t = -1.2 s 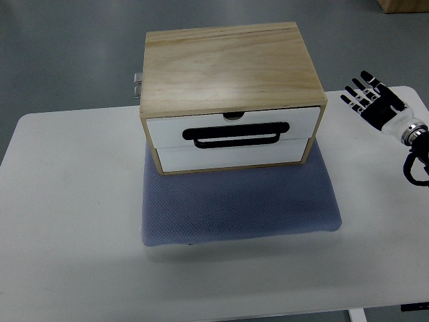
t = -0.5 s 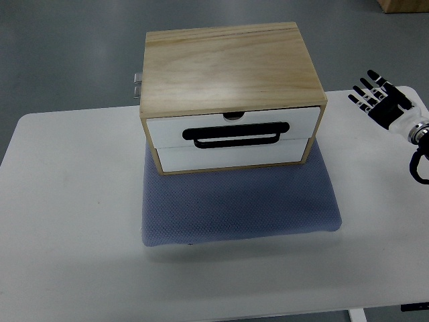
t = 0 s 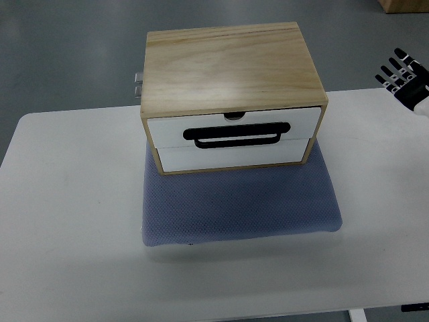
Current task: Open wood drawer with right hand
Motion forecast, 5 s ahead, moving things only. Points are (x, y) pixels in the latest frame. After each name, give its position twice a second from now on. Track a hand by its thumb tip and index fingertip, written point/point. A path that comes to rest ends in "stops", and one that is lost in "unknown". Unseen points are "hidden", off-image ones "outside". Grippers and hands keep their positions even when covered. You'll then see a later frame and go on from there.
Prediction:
black and white robot hand: (414, 64)/(397, 50) outside (350, 24)/(342, 0) (332, 62)/(315, 33) (309, 109)/(281, 73) (286, 157)/(247, 114) (278, 170)/(242, 127) (274, 174)/(244, 134) (272, 176)/(243, 137) (271, 181)/(240, 141) (270, 193)/(236, 151)

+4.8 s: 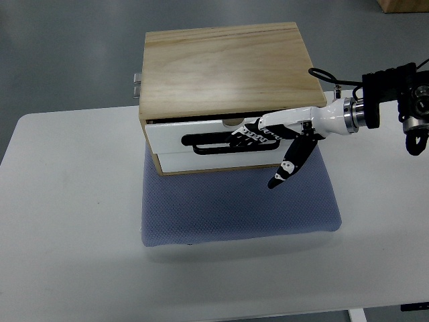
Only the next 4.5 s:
white-fronted wooden drawer with black handle: (234, 132) (235, 140) (236, 143) (236, 146) stops
black and white robot hand: (269, 187)/(237, 146) (271, 203)/(234, 160) (274, 211)/(235, 167) (277, 218)/(236, 174) (299, 169)/(263, 133) (334, 83)/(307, 60) (375, 15)/(358, 3) (421, 30)/(411, 19) (389, 72)/(372, 60) (388, 80)/(370, 69)

